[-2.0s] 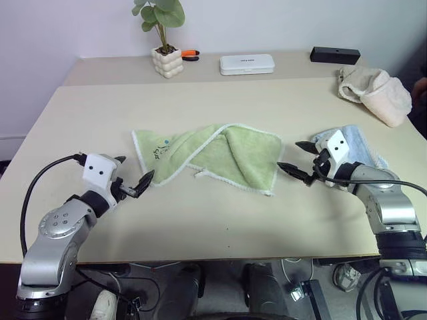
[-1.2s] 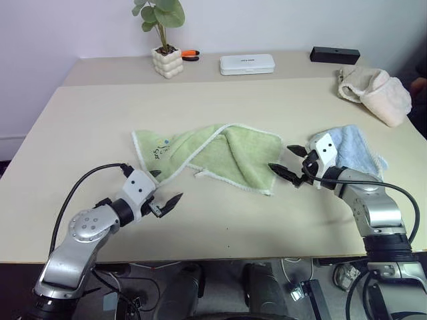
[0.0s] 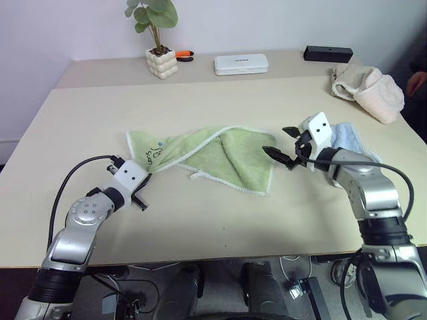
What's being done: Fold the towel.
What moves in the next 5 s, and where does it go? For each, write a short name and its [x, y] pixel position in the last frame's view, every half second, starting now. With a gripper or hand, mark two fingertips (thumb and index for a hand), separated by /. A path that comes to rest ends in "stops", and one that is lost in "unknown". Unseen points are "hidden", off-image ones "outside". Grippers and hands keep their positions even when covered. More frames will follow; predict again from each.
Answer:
green towel: [209, 156] [207, 156] [208, 155] [204, 65] [204, 143] [206, 157] [205, 157] [203, 158] [199, 160] [202, 158] [206, 155]
left gripper: [148, 172]/[151, 174] [148, 172]/[152, 174] [149, 175]/[153, 177] [107, 32]/[111, 34] [125, 157]/[129, 159] [129, 185]/[133, 187] [134, 185]/[139, 188] [132, 189]/[138, 194] [123, 185]/[129, 190] [115, 149]/[122, 153] [130, 137]/[140, 155]
right gripper: [282, 129]/[262, 147] [278, 129]/[258, 143] [270, 131]/[268, 133] [304, 19]/[302, 23] [278, 134]/[275, 139] [282, 173]/[280, 181] [278, 177]/[274, 190] [277, 176]/[273, 182] [278, 172]/[274, 178] [288, 138]/[284, 143] [294, 107]/[290, 112]
human hand: [414, 90]/[408, 96] outside outside outside [424, 72]/[416, 79] outside outside [417, 86]/[412, 91] [410, 89]/[405, 94] [404, 86]/[398, 91] [397, 82]/[391, 87]

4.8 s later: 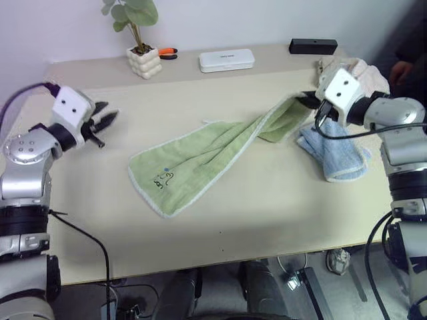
green towel: [208, 153] [203, 159] [206, 149] [210, 140] [202, 124] [198, 167] [198, 178] [198, 173] stops
left gripper: [108, 103]/[119, 111] [164, 188]/[173, 220] [157, 161]/[163, 181] [149, 135]/[153, 142] [115, 102]/[119, 105] [105, 178]/[109, 181] [104, 183]/[108, 186] [112, 167]/[116, 171] [95, 165]/[107, 168] [93, 159]/[110, 163] [208, 184]/[217, 206]
right gripper: [300, 93]/[296, 98] [286, 127]/[281, 132] [286, 118]/[281, 123] [286, 109]/[281, 113] [296, 97]/[292, 102] [292, 163]/[288, 169] [287, 168]/[282, 174] [280, 151]/[276, 158] [298, 143]/[286, 160] [298, 167]/[279, 185] [274, 181]/[270, 181]
human hand: [398, 81]/[392, 85] [396, 84]/[389, 89] [398, 87]/[392, 91] [401, 90]/[395, 94] [399, 87]/[393, 91] [397, 90]/[391, 94] [394, 89]/[388, 94] [393, 87]/[387, 93] [394, 87]/[387, 92] [396, 89]/[390, 93] [398, 89]/[391, 93]

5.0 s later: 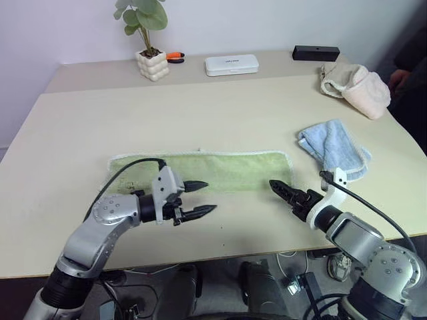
green towel: [195, 173] [195, 173] [195, 173] [212, 173] [215, 175] [210, 176] [209, 176] [209, 176] [209, 176] [210, 175] [155, 163]
left gripper: [208, 184]/[217, 206] [209, 187]/[218, 209] [210, 190]/[219, 211] [211, 189]/[219, 210] [210, 189]/[218, 210] [204, 188]/[214, 208] [194, 186]/[205, 202] [173, 188]/[180, 194] [154, 180]/[159, 179] [149, 178]/[153, 178] [104, 136]/[108, 135]
right gripper: [274, 181]/[270, 181] [279, 178]/[275, 178] [284, 175]/[280, 176] [298, 161]/[294, 163] [266, 167]/[261, 171] [250, 164]/[244, 171] [248, 155]/[245, 161] [237, 145]/[232, 167] [226, 149]/[221, 183] [218, 163]/[212, 199] [226, 162]/[220, 196]
human hand: [398, 89]/[391, 93] [395, 89]/[389, 94] [393, 89]/[387, 94] [393, 90]/[387, 94] [398, 89]/[391, 93] [409, 65]/[405, 72] [425, 11]/[423, 17] outside outside outside outside

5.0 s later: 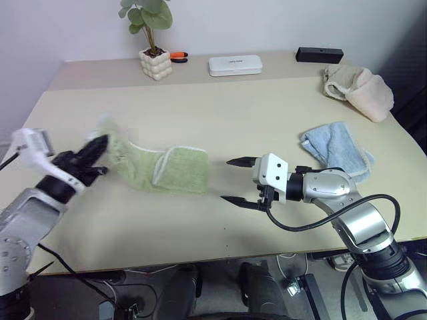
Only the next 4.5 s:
green towel: [155, 163] [173, 168] [181, 169] [178, 172] [176, 173] [180, 172] [148, 143] [61, 153] [37, 161] [33, 165]
left gripper: [104, 136]/[108, 135] [168, 159]/[177, 163] [155, 144]/[167, 147] [160, 164]/[165, 166] [117, 157]/[134, 156] [150, 166]/[157, 165] [128, 142]/[132, 142] [52, 166]/[57, 166] [7, 179]/[15, 180] [88, 160]/[113, 168]
right gripper: [226, 162]/[220, 196] [229, 163]/[222, 196] [224, 152]/[218, 171] [201, 165]/[197, 171] [213, 153]/[204, 177] [213, 158]/[204, 193] [212, 158]/[203, 193] [212, 157]/[202, 191] [222, 153]/[212, 187] [265, 142]/[248, 165]

